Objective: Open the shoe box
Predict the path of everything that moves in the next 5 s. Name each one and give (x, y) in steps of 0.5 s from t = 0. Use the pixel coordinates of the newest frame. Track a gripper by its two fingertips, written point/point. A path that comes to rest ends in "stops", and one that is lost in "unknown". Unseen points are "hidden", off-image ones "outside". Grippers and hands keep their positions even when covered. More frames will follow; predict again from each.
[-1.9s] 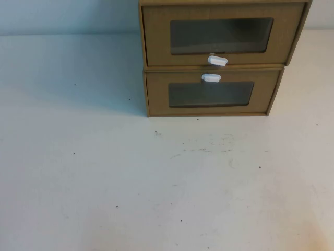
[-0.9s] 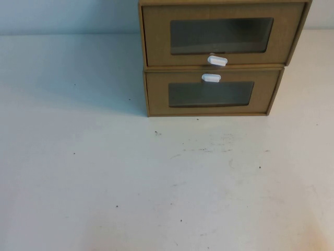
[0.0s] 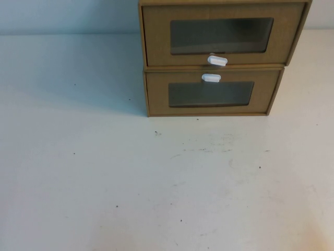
left gripper: outside outside outside (27, 143)/(32, 154) (80, 31)/(79, 44) outside outside outside outside outside outside

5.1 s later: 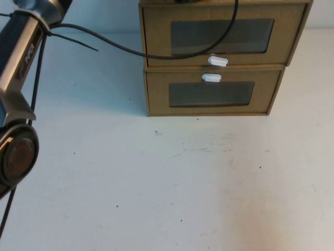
cardboard shoe box drawer with window: (221, 35) (222, 36) (222, 36) (223, 37) (224, 42) (222, 44) (220, 45) stops
left gripper: outside outside (207, 0)/(207, 2) (208, 0)/(208, 2) (213, 1)/(212, 6) (211, 1)/(210, 6) (208, 1)/(207, 6) stops
right gripper: outside outside (254, 96)/(266, 84) (225, 89)/(239, 72) (224, 82)/(240, 65) (218, 81)/(233, 63) (211, 81)/(225, 62) (207, 81)/(221, 61) (206, 81)/(220, 60) (205, 81)/(219, 60) (206, 79)/(218, 61)

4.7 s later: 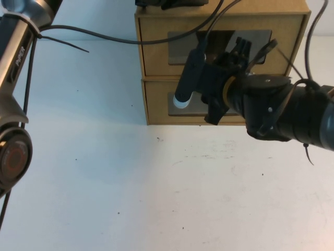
cardboard shoe box drawer with window: (219, 44) (219, 44) (219, 43) (220, 45) (223, 51) (225, 57) (226, 57) (227, 59) (228, 57) (228, 53) (228, 53)
left gripper: (207, 1)/(206, 4) (207, 1)/(206, 4) (208, 1)/(207, 4) (208, 1)/(207, 3) (209, 0)/(208, 2) (209, 0)/(208, 1) (210, 0)/(209, 1) (214, 0)/(213, 4) stops
right gripper: (205, 81)/(219, 60) (207, 78)/(217, 62) (210, 75)/(215, 65) (211, 76)/(215, 67) (220, 90)/(224, 82) (231, 108)/(237, 100) (228, 108)/(235, 98) (218, 98)/(224, 85) (220, 95)/(227, 80) (217, 88)/(223, 75) (217, 84)/(220, 76)

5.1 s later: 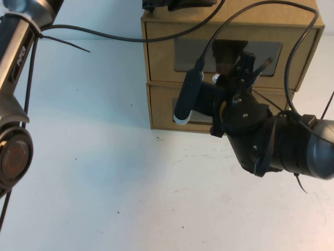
cardboard shoe box drawer with window: (228, 53) (229, 61) (228, 71) (224, 85) (222, 89) (221, 89) stops
left gripper: (216, 1)/(214, 5) (214, 0)/(213, 3) (213, 0)/(212, 1) (211, 0)/(210, 1) (211, 0)/(210, 1) (211, 0)/(210, 1) outside outside outside outside (4, 197)/(12, 200)
right gripper: (217, 84)/(220, 76) (217, 98)/(220, 91) (216, 115)/(219, 110) (217, 142)/(221, 135) (227, 162)/(235, 150) (234, 180)/(244, 166) outside outside outside outside outside

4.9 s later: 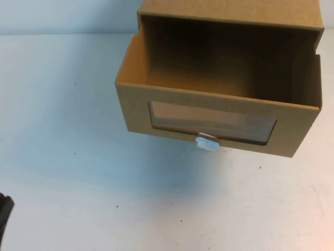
left gripper: (2, 195)/(10, 198) (12, 206)/(20, 209) (16, 210)/(24, 213) (16, 210)/(24, 213) (16, 210)/(24, 213) (16, 210)/(24, 213) (16, 210)/(24, 213) (15, 210)/(23, 213) (10, 209)/(18, 211) (5, 207)/(13, 210) (1, 206)/(8, 209)

